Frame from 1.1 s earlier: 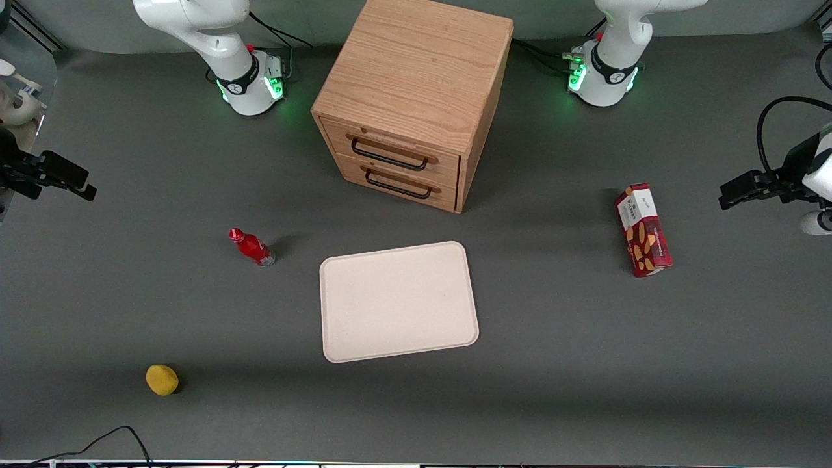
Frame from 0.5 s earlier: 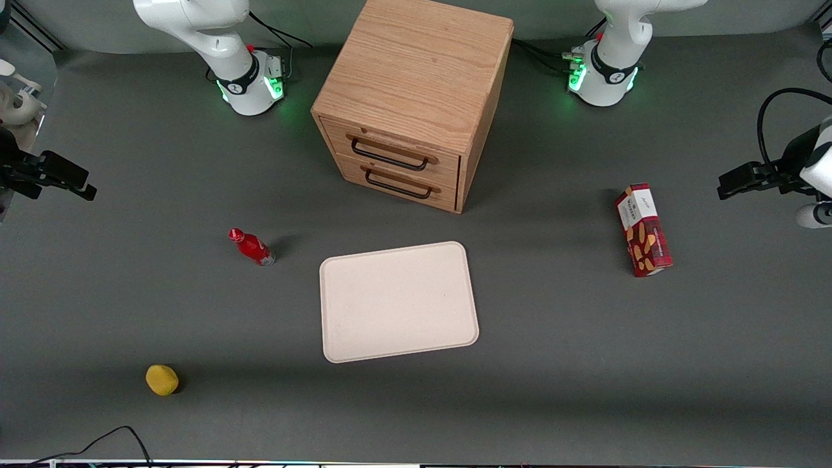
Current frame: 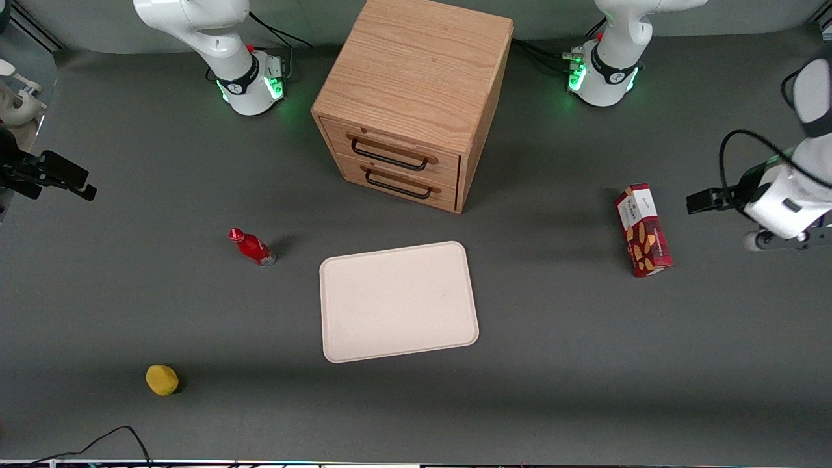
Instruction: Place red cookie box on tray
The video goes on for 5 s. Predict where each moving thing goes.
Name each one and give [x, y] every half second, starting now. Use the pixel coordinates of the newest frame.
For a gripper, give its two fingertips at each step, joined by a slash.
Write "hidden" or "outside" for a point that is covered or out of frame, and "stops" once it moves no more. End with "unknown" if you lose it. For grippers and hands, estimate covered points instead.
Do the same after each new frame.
red cookie box: [643, 230] [643, 230] [643, 230] [642, 230] [641, 230] [665, 199] [679, 169] [623, 185] [566, 201] [514, 229] [462, 257]
right gripper: [689, 212]/[688, 200] [659, 226]/[658, 214] [637, 236]/[636, 225] [635, 236]/[635, 226] [633, 235]/[635, 226] [661, 207]/[662, 197] [679, 181]/[680, 171] [623, 199]/[624, 189] [566, 216]/[569, 207] [509, 242]/[518, 233] [453, 268]/[467, 260]

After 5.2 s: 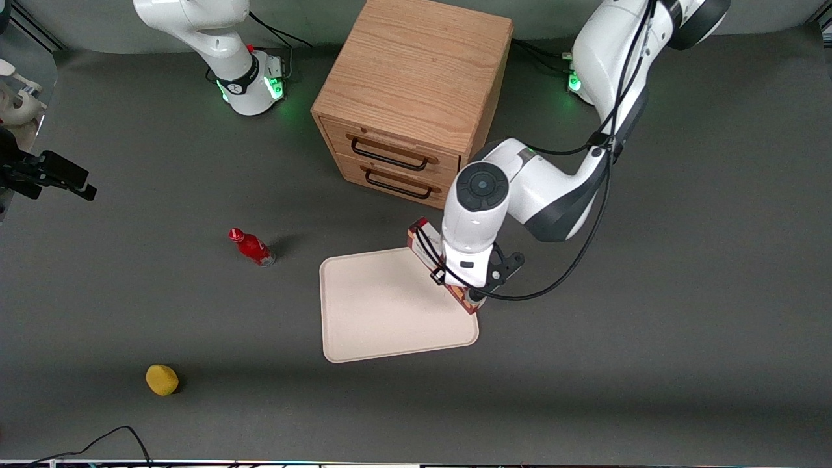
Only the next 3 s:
red cookie box: [446, 265] [443, 277] [438, 279] stops
right gripper: [435, 276]/[451, 268] [433, 285]/[450, 277] [429, 287]/[446, 279] [423, 290]/[451, 279] [427, 288]/[459, 275] [478, 268]/[497, 255] [553, 244]/[553, 231]

